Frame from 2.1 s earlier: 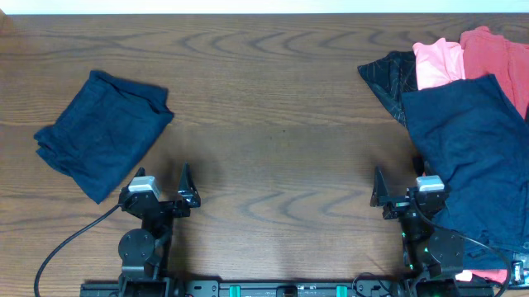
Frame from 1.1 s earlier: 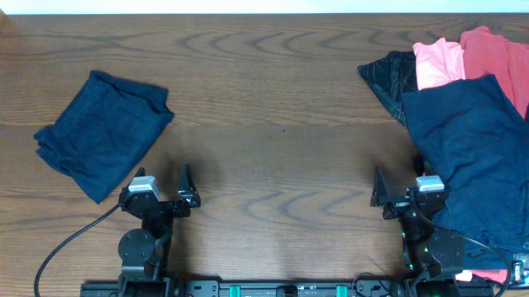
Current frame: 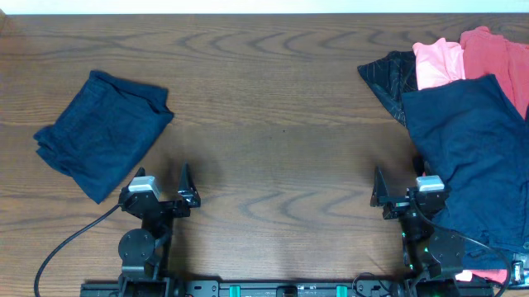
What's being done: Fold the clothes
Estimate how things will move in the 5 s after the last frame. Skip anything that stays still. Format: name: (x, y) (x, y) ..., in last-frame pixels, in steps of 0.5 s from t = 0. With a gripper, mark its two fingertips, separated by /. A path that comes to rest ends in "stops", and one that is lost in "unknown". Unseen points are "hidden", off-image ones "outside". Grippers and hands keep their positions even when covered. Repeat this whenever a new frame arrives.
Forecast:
navy blue shorts: (478, 169) (478, 169) (478, 169) (478, 169) (478, 169) (478, 169) (478, 169) (478, 168) (467, 169) (433, 163) (390, 152)
red printed T-shirt: (501, 136) (501, 136) (501, 136) (501, 136) (501, 136) (501, 136) (501, 136) (501, 136) (498, 136) (492, 138) (484, 142)
light pink garment: (450, 140) (450, 140) (450, 140) (450, 140) (450, 140) (450, 140) (450, 140) (450, 140) (447, 139) (437, 137) (425, 134)
black patterned garment: (405, 99) (405, 99) (405, 99) (405, 99) (405, 99) (405, 99) (405, 99) (405, 99) (403, 96) (395, 89) (386, 82)
robot's left gripper: (143, 168)/(186, 165) (143, 168)/(186, 165) (144, 168)/(187, 165) (155, 175)/(196, 175) (150, 173)/(194, 172) (153, 175)/(196, 173) stops
robot's right gripper: (377, 168)/(423, 163) (377, 168)/(423, 163) (377, 168)/(422, 163) (373, 170)/(416, 165) (373, 150)/(416, 147) (383, 141)/(421, 142) (413, 148)/(433, 150) (429, 147)/(429, 147) (427, 112)/(427, 112) (329, 92)/(330, 92) (259, 101)/(264, 100)

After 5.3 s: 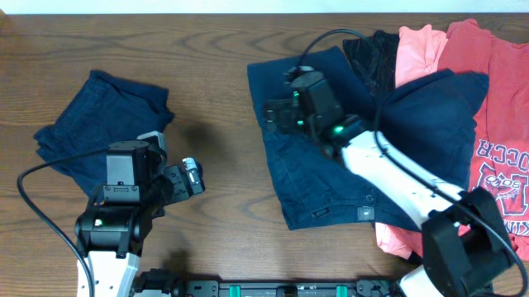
navy blue shorts: (364, 145) (364, 147) (364, 148) (340, 158) (302, 167) (276, 155) (249, 142) (233, 134) stops
red printed T-shirt: (479, 144) (479, 144) (479, 144) (473, 147) (464, 151) (459, 153) (454, 155) (453, 159) (459, 165) (470, 193) (473, 198)
light pink garment: (417, 132) (417, 132) (417, 132) (413, 135) (406, 139) (402, 139) (399, 140) (400, 141) (409, 144) (462, 158) (473, 161)
black patterned garment: (380, 78) (380, 78) (380, 78) (376, 82) (369, 86) (368, 89) (366, 91) (374, 97) (395, 109) (460, 141) (473, 147)
robot's left gripper: (160, 174)/(201, 167) (202, 179)/(237, 170) (254, 191)/(288, 185) (299, 214)/(301, 214) (189, 184)/(189, 184) (123, 151)/(160, 131) (194, 168)/(230, 159) (227, 192)/(261, 190) (218, 221)/(252, 217) (209, 227)/(245, 223) (206, 227)/(244, 224)
robot's right gripper: (265, 109)/(301, 107) (368, 127)/(409, 138) (403, 139)/(444, 156) (405, 142)/(445, 159) (402, 142)/(441, 157) (405, 141)/(405, 141) (378, 119)/(378, 119) (356, 118)/(358, 118) (440, 133)/(444, 134) (505, 156)/(514, 168) (402, 131)/(419, 142)

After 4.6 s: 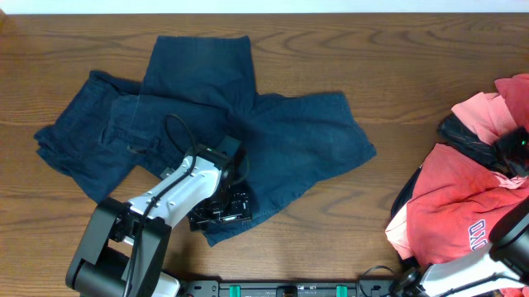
navy blue shorts: (233, 134) (233, 134) (233, 134) (252, 137) (286, 140) (296, 137) (302, 129) (296, 125) (291, 124) stops
robot's left gripper: (208, 227)/(244, 224) (206, 227)/(243, 223) (200, 221)/(238, 211) (199, 222)/(236, 207) (230, 208)/(264, 189) (226, 189)/(241, 178) (237, 149)/(237, 149) (191, 152)/(221, 137) (198, 175)/(233, 156) (231, 222)/(261, 197) (251, 223)/(264, 207)
robot's right gripper: (496, 135)/(506, 149) (388, 134)/(406, 144) (357, 148)/(377, 156) (375, 152)/(375, 152) (438, 144)/(438, 144) (441, 152)/(441, 152) (440, 161)/(440, 161) (435, 161)/(435, 161) (420, 146)/(420, 146) stops

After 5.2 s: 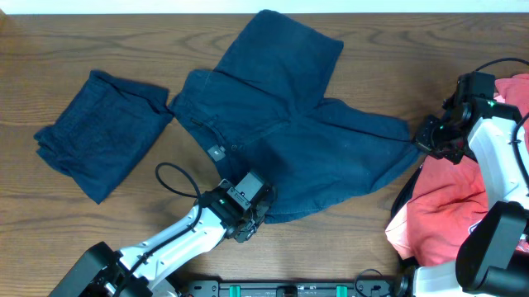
navy blue shorts: (288, 124) (287, 129) (301, 134) (308, 130) (279, 125) (269, 125) (269, 125) (286, 128) (301, 130) (306, 130) (294, 140)
robot's left gripper: (258, 217)/(259, 216) (249, 216)/(250, 216) (243, 201)/(244, 201) (218, 162)/(219, 162) (183, 138)/(184, 137) (162, 134)/(181, 114) (165, 168)/(187, 145) (165, 174)/(191, 147) (187, 164)/(214, 141) (219, 158)/(224, 154) (206, 172)/(207, 171)
robot's right gripper: (420, 147)/(420, 147) (433, 151)/(433, 151) (472, 135)/(472, 135) (434, 84)/(434, 84) (366, 64)/(366, 64) (318, 69)/(347, 66) (340, 110)/(347, 110) (378, 141)/(378, 141) (398, 148)/(405, 149) (389, 124)/(397, 126) (336, 134)/(336, 134)

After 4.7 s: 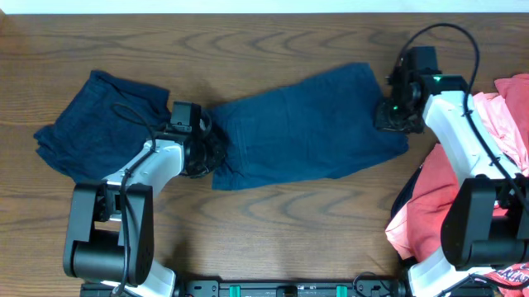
navy blue shorts: (307, 130) (285, 147) (252, 158) (254, 158) (264, 158) (279, 157) (289, 159) (294, 162) (298, 164) (313, 174) (323, 186)
robot's left gripper: (220, 161)/(221, 160) (202, 154)/(203, 153) (194, 140)/(195, 140) (194, 141)/(195, 140) (201, 137)/(202, 136) (263, 128)/(264, 128) (280, 120)/(287, 119) (252, 115)/(259, 112) (248, 124)/(256, 122) (248, 126)/(255, 124) (256, 108)/(263, 106)
robot's right gripper: (372, 125)/(378, 126) (305, 150)/(305, 150) (227, 189)/(230, 187) (276, 149)/(283, 146) (319, 162)/(323, 161) (321, 163)/(323, 162) (343, 166)/(353, 165) (331, 124)/(350, 123) (326, 175)/(326, 175) (356, 191)/(356, 191) (364, 218)/(364, 218)

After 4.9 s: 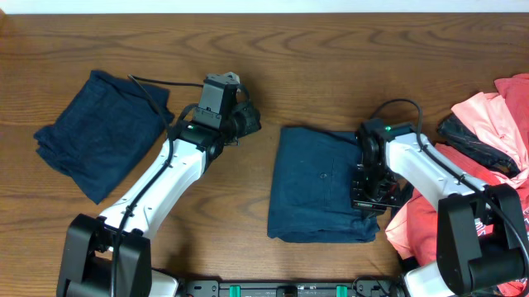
navy blue shorts: (323, 186) (323, 186) (322, 189) (316, 194) (313, 196) (313, 197) (314, 198) (246, 149) (167, 92) (98, 120) (104, 123)
folded navy garment: (103, 134) (103, 134) (103, 134) (103, 134) (103, 134) (103, 134) (103, 134) (103, 134) (103, 134) (76, 147) (79, 145)
robot's left gripper: (252, 113)/(260, 111) (277, 113)/(284, 112) (281, 143)/(285, 142) (259, 164)/(260, 164) (240, 125)/(275, 123) (260, 142)/(289, 154) (276, 163)/(284, 166) (265, 161)/(266, 161) (131, 83)/(132, 83) (32, 130)/(47, 114) (42, 131)/(71, 100)
robot's right gripper: (365, 217)/(365, 217) (361, 220)/(364, 221) (357, 213)/(361, 214) (365, 191)/(370, 193) (378, 189)/(389, 193) (377, 189)/(389, 194) (377, 190)/(389, 194) (378, 191)/(389, 195) (377, 191)/(389, 195) (377, 191)/(389, 195) (373, 188)/(387, 193)

